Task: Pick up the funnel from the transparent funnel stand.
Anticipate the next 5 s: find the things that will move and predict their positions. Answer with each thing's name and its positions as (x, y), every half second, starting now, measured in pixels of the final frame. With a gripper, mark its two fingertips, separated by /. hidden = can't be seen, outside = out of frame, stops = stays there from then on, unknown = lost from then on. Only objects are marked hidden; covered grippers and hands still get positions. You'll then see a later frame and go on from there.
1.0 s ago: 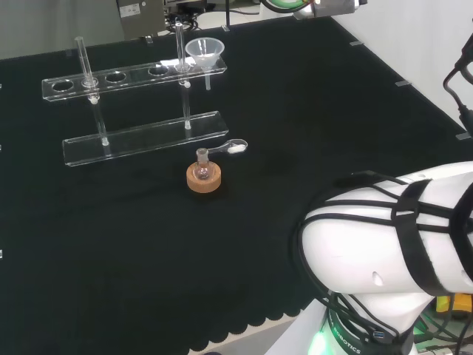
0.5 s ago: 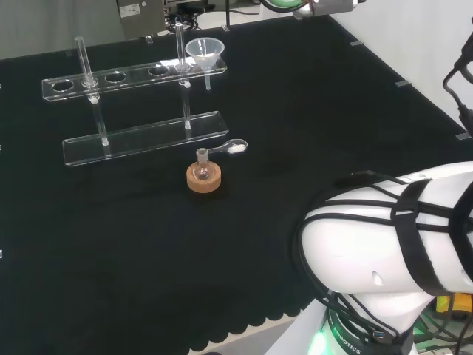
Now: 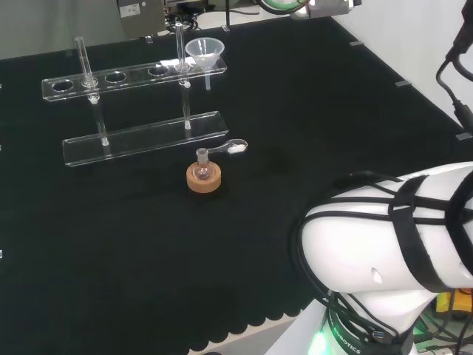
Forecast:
robot gripper: outside outside outside outside (185, 30)/(184, 8) (188, 43)/(188, 17) (191, 56)/(192, 26) (192, 65)/(195, 32) (193, 67)/(193, 33) (193, 69)/(192, 34) (196, 70)/(193, 34)

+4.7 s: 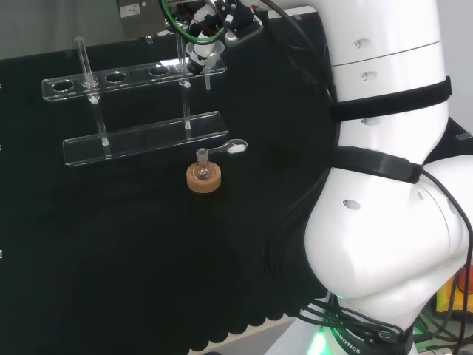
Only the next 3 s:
clear plastic funnel: (205, 56) (205, 56) (205, 56) (205, 56) (205, 55) (203, 48) (202, 40)
robot gripper: (193, 70)/(191, 35) (199, 70)/(195, 34) (202, 70)/(197, 35) (204, 70)/(198, 35) (205, 69)/(199, 34) (202, 63)/(197, 28) (201, 56)/(197, 20)

